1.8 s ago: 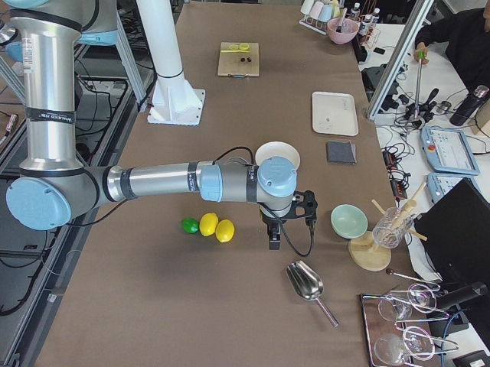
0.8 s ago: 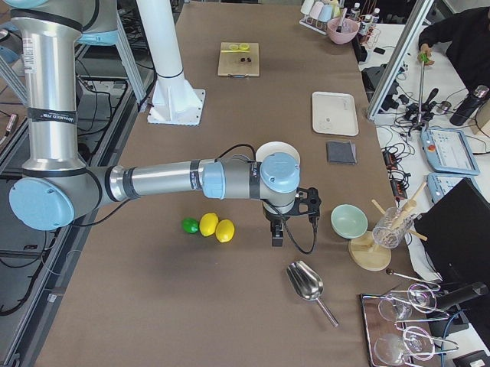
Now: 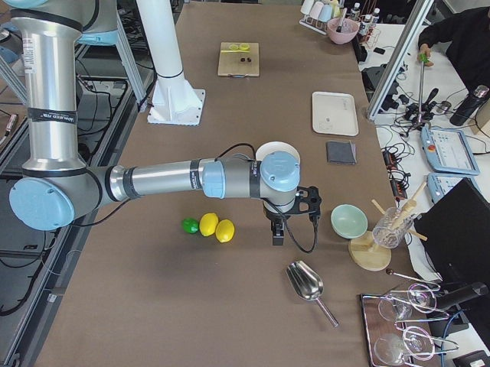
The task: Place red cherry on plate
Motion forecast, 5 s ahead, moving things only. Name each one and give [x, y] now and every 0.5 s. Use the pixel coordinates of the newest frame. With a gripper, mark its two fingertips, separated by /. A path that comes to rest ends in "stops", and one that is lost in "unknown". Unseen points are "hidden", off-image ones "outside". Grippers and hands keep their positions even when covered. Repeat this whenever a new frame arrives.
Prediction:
round cream plate: [277, 159] [277, 159] [277, 159] [277, 159] [277, 159] [277, 159] [277, 159] [277, 159] [278, 157] [283, 150] [290, 132]
robot's right gripper: [277, 211]/[277, 239] [278, 210]/[278, 238] [280, 207]/[281, 234] [289, 192]/[293, 217] [297, 171]/[301, 192] [292, 170]/[295, 189] [281, 167]/[283, 184] [279, 167]/[281, 183] [280, 173]/[281, 178] [284, 169]/[284, 171] [293, 143]/[293, 144]

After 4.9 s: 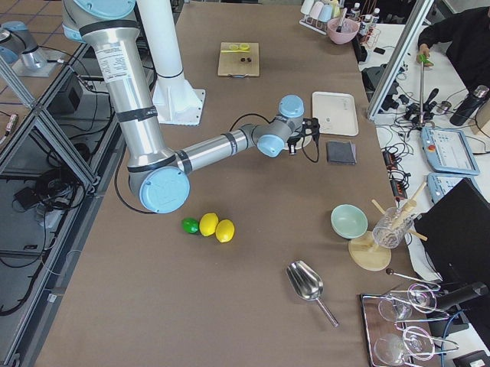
round cream plate: [292, 135] [283, 123] [275, 111] [268, 103] stops
robot's left gripper: outside outside outside outside outside/[282, 1] [286, 22]/[282, 25] [279, 45]/[275, 51] [267, 45]/[264, 53] [255, 51]/[252, 59] [251, 54]/[249, 59] [248, 55]/[248, 55]
robot's right gripper: [292, 149]/[292, 149] [286, 125]/[286, 126] [273, 115]/[273, 116] [266, 115]/[266, 116] [266, 113]/[265, 118] [271, 106]/[269, 121] [279, 110]/[276, 126] [281, 112]/[278, 129] [286, 112]/[284, 129] [296, 115]/[293, 132] [297, 118]/[294, 136]

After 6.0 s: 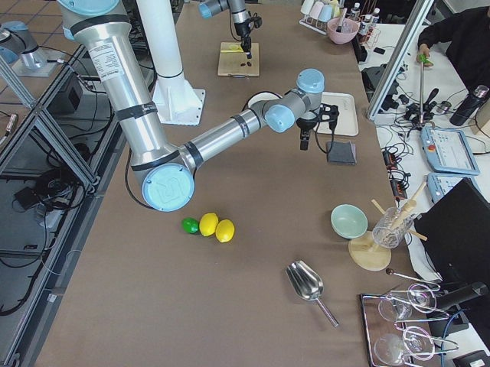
dark red cherry: [243, 64] [249, 79] [255, 92] [260, 104] stops
dark red cherry: [250, 63] [256, 78] [262, 91] [267, 103] [267, 105] stops
robot's left gripper: [249, 58]/[249, 59] [255, 73]/[255, 73] [264, 89]/[264, 89] [266, 97]/[266, 97] [271, 88]/[269, 96] [295, 58]/[291, 68] [308, 24]/[305, 33] [302, 3]/[301, 10] outside/[289, 2] outside outside
robot's right gripper: [305, 130]/[303, 148] [302, 158]/[302, 178] [291, 191]/[293, 213] [286, 199]/[287, 223] [284, 204]/[286, 227] [279, 213]/[282, 237] [276, 218]/[278, 243] [267, 234]/[268, 260] [265, 242]/[265, 270] [279, 227]/[279, 255] [280, 225]/[281, 253]

